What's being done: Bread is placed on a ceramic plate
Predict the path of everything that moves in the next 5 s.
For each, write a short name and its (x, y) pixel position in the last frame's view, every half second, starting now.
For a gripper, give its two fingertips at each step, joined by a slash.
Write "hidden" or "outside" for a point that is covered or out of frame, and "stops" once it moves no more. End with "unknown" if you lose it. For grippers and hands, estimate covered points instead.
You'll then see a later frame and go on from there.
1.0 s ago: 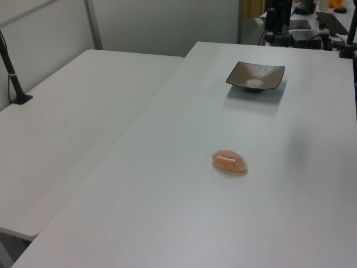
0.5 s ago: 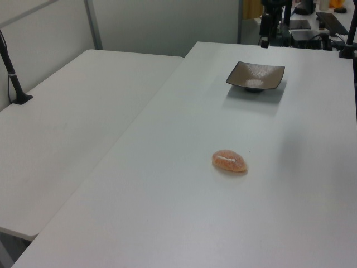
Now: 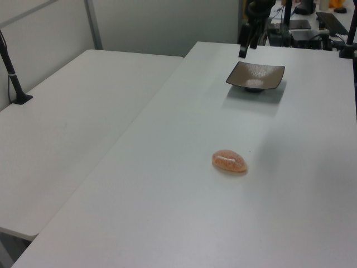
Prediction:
bread roll: (229, 161) (229, 161) (229, 161) (229, 161) (229, 163) (227, 158) (221, 122) (230, 85) (242, 62) (253, 54) (253, 65)
gripper: (253, 48)/(243, 56) (240, 85)/(232, 96) (235, 119)/(228, 132) (231, 147)/(224, 162) (231, 156)/(225, 170) (228, 158)/(225, 166) (221, 118)/(216, 125) (231, 77)/(227, 82) (243, 59)/(240, 65) (253, 51)/(250, 57) (256, 61)/(253, 67)

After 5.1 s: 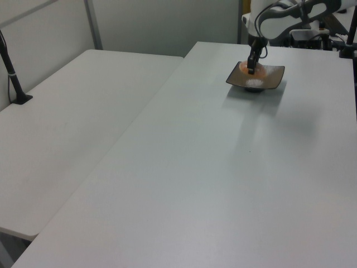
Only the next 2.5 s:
bread roll: (253, 70) (253, 78) stops
gripper: (255, 67)/(251, 73) (256, 65)/(250, 78) (256, 58)/(246, 70) (266, 32)/(255, 38) (270, 33)/(262, 41) (268, 37)/(261, 47)

